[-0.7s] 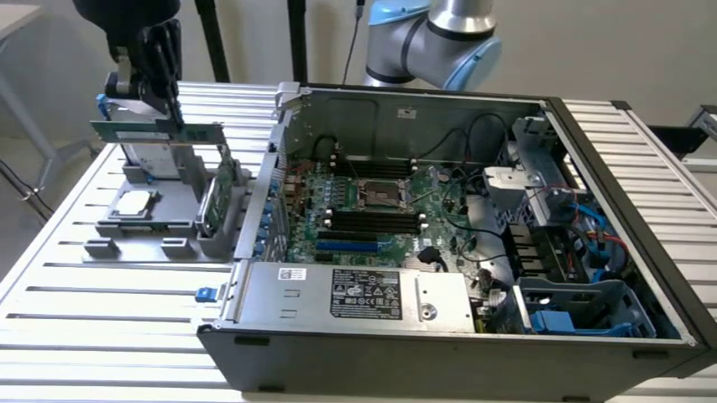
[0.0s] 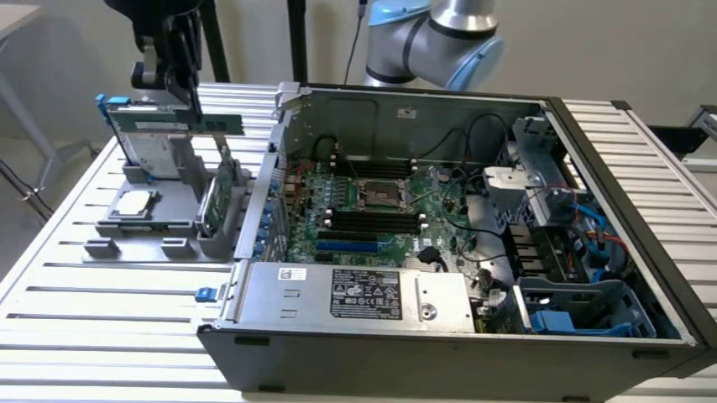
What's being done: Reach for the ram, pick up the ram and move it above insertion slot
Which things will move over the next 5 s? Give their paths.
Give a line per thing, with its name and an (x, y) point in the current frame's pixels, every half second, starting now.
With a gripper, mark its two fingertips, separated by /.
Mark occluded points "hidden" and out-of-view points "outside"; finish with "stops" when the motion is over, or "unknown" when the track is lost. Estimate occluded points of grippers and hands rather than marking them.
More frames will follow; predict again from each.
green RAM module: (178, 123) (194, 121) (210, 119) (225, 117) (240, 114) (256, 113) (273, 111) (292, 110) (313, 109) (331, 108) (346, 107)
gripper: (190, 118)/(189, 119) (206, 115)/(205, 116) (222, 112)/(221, 114) (237, 110)/(236, 112) (251, 108)/(251, 109) (267, 106)/(267, 108) (285, 105)/(284, 106) (305, 104)/(305, 105) (325, 103)/(325, 104) (345, 102)/(345, 103) (362, 101)/(362, 102)

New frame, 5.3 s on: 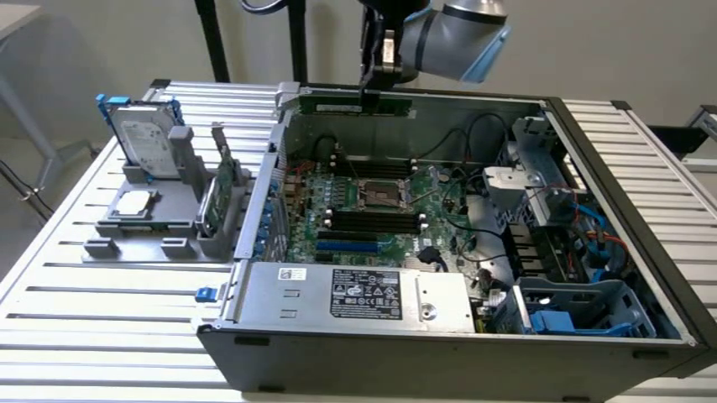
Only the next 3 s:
green RAM module: (355, 106) (362, 104) (371, 100) (376, 100) (379, 101) stops
gripper: (367, 100)/(367, 101) (373, 97)/(373, 99) (382, 94)/(383, 95) (389, 94)/(389, 95) stops

